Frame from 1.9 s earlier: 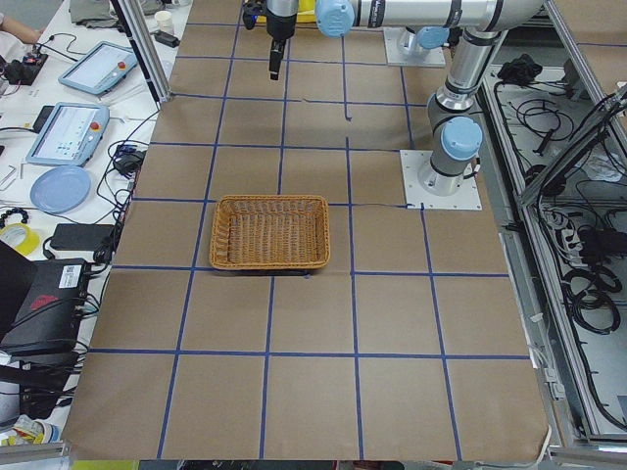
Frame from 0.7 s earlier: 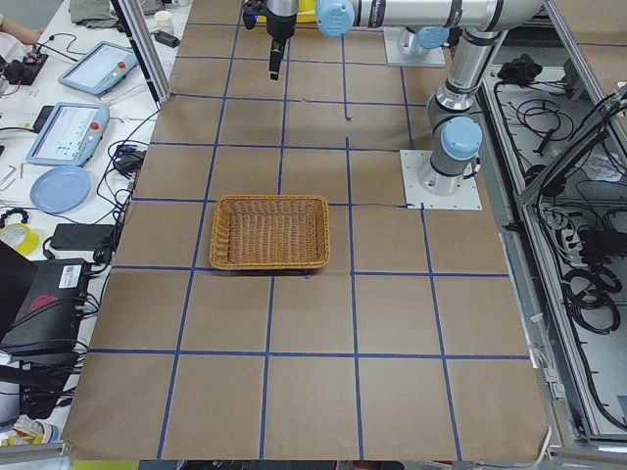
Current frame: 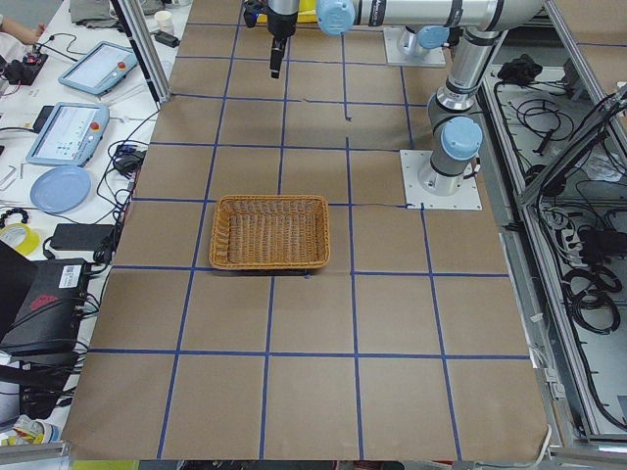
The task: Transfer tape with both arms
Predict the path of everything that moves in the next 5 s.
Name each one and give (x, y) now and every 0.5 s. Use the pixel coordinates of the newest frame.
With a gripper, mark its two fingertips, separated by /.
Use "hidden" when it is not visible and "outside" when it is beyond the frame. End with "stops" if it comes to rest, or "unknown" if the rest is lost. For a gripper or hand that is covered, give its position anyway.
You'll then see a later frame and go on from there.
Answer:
robot's right gripper: outside outside outside outside outside outside outside (318, 2)/outside (316, 5)/(314, 4) outside (299, 8)/(297, 5)

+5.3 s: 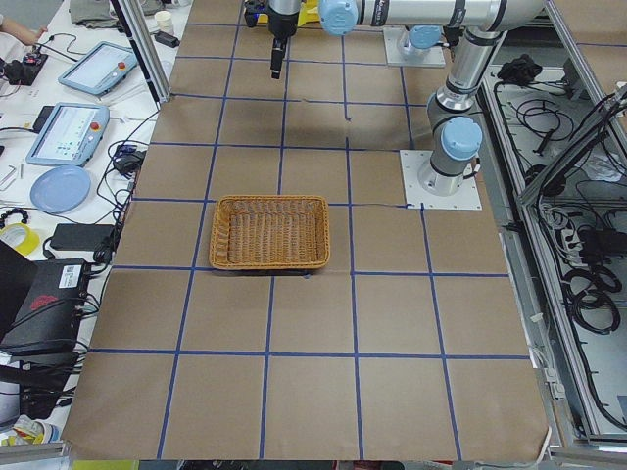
yellow tape roll: (297, 13) (307, 45) (317, 77) (322, 94) (322, 96) (322, 97) (322, 97) (322, 97) (322, 97) (318, 92) (312, 86)
robot's left gripper: (276, 79)/(280, 60) (276, 79)/(280, 60) (276, 79)/(280, 60) (276, 79)/(280, 60) (277, 80)/(281, 61) (290, 87)/(294, 68) (306, 88)/(307, 70) (324, 101)/(322, 85) (319, 107)/(318, 92) (322, 109)/(321, 99) (319, 103)/(319, 99)
robot's right gripper: (297, 24)/(296, 21) (307, 60)/(307, 57) (317, 95)/(318, 92) (322, 105)/(324, 99) (307, 86)/(313, 73) (290, 27)/(295, 13) outside stops

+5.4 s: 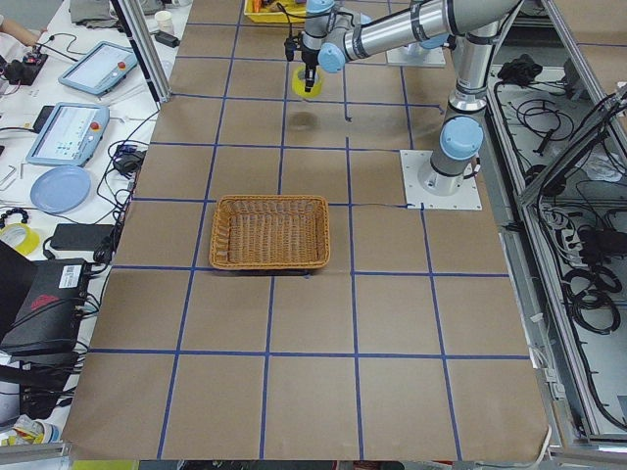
yellow tape roll: (307, 81) (289, 105) (272, 129) (267, 174) (261, 220) (263, 231) stops
robot's left gripper: (307, 93)/(307, 89) (289, 98)/(290, 94) (269, 143)/(270, 138) (258, 200)/(259, 194) (252, 237)/(254, 231) (260, 243)/(262, 237) (252, 235)/(261, 211) (254, 158)/(258, 135) (268, 98)/(270, 79) (276, 87)/(278, 68) (290, 83)/(292, 65)

